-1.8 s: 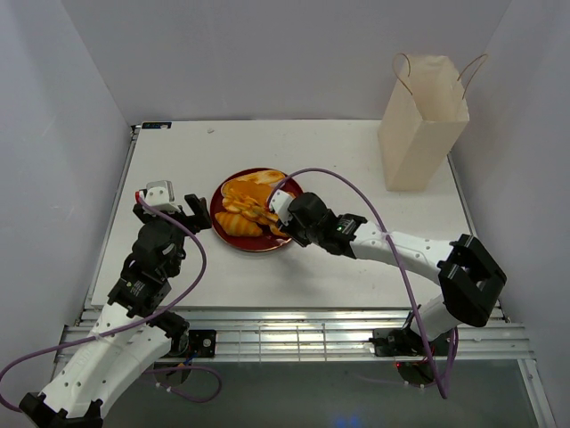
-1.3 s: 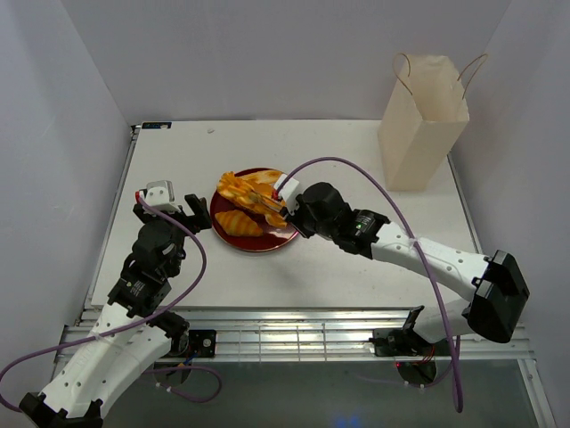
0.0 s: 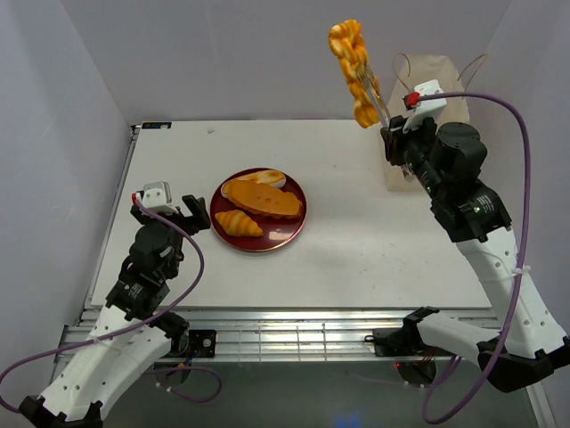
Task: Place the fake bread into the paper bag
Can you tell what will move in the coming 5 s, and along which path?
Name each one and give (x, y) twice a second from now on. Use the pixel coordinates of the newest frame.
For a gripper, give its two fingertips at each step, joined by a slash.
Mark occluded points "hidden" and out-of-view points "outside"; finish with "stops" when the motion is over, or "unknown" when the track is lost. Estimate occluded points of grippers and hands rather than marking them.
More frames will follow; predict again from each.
braided bread: (354, 72) (421, 50) (440, 56) (437, 62) (432, 79) (423, 100) hidden hidden hidden hidden hidden
metal tongs: (386, 123) (436, 107) (453, 98) (451, 100) (447, 110) (445, 114) (442, 108) (399, 114) (325, 188) (299, 228) (294, 237)
robot's left gripper: (168, 203)/(201, 198) (169, 203)/(202, 198) (173, 202)/(206, 199) (175, 202)/(208, 199) (177, 202)/(210, 200) (177, 202)/(209, 200) (177, 202)/(209, 200) (176, 202)/(208, 200) (173, 203)/(206, 199) (179, 202)/(205, 184) (166, 200)/(188, 178)
robot's right gripper: (384, 128)/(392, 125) (431, 110)/(441, 110) (447, 105)/(455, 105) (446, 106)/(454, 106) (440, 119)/(448, 120) (435, 121)/(448, 123) (435, 115)/(448, 117) (402, 112)/(415, 110) (314, 205)/(322, 196) (293, 242)/(299, 233) (295, 245)/(301, 236)

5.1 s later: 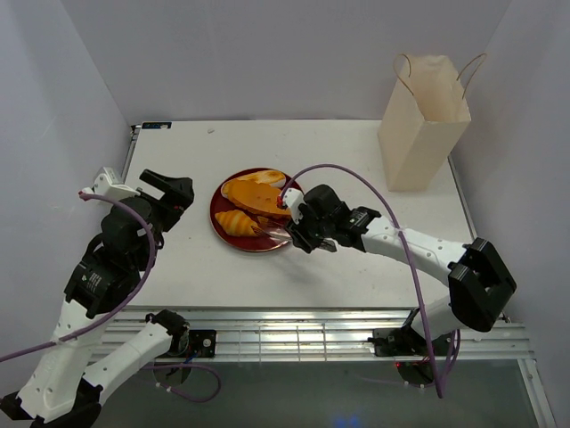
croissant: (238, 224) (238, 224) (238, 224) (235, 222) (234, 220) (234, 218) (237, 200) (271, 160) (328, 101) (396, 55) (441, 44)
metal tongs: (294, 236) (291, 239) (289, 237) (286, 237) (286, 235) (288, 230) (296, 218) (326, 193) (371, 157) (418, 128) (448, 117)
robot's left gripper: (167, 202)/(188, 179) (161, 204)/(183, 182) (166, 203)/(189, 182) (171, 220)/(200, 208) (167, 213)/(198, 203) (166, 214)/(197, 204) (163, 215)/(194, 204) stops
robot's right gripper: (294, 244)/(300, 234) (290, 248)/(297, 238) (289, 246)/(295, 236) (287, 247)/(293, 237) (286, 242)/(290, 237) (287, 235)/(291, 230) (297, 224)/(300, 219) (319, 205)/(323, 201) (369, 161)/(375, 159) (415, 133)/(422, 133) (448, 117)/(455, 118)

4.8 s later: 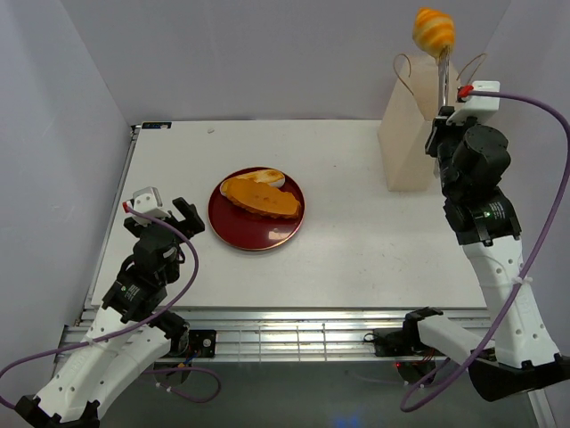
croissant: (434, 32) (454, 66) (442, 76) hidden hidden hidden hidden hidden hidden hidden hidden
metal tongs: (444, 112) (457, 125) (449, 131) (446, 125) (448, 106) (390, 124) (336, 179) (342, 216) (353, 229) (349, 232) (342, 234)
robot's left gripper: (160, 216)/(192, 205) (162, 217)/(194, 206) (164, 217)/(195, 207) (165, 216)/(196, 206) (167, 215)/(198, 206) (168, 215)/(199, 207) (168, 215)/(200, 207) stops
robot's right gripper: (439, 118)/(446, 118) (451, 129)/(458, 130) (442, 137)/(448, 138) (438, 133)/(450, 136) (441, 113)/(454, 115) (406, 120)/(418, 117) (327, 188)/(335, 181) (337, 230)/(346, 226) (351, 233)/(361, 232) (345, 242)/(355, 241) (335, 239)/(351, 238)

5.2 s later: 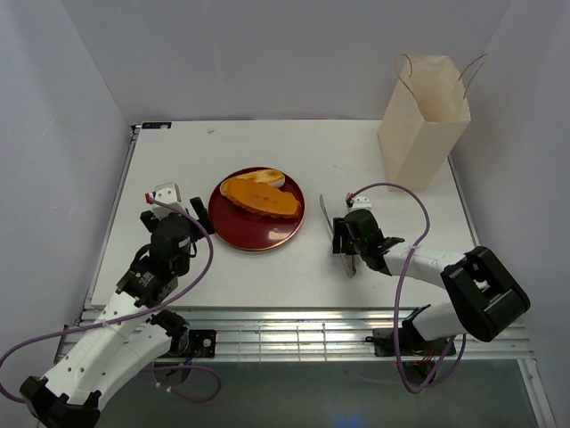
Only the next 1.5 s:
robot's right gripper: (334, 241)/(352, 239) (327, 238)/(353, 236) (331, 185)/(360, 182) (351, 202)/(381, 202)

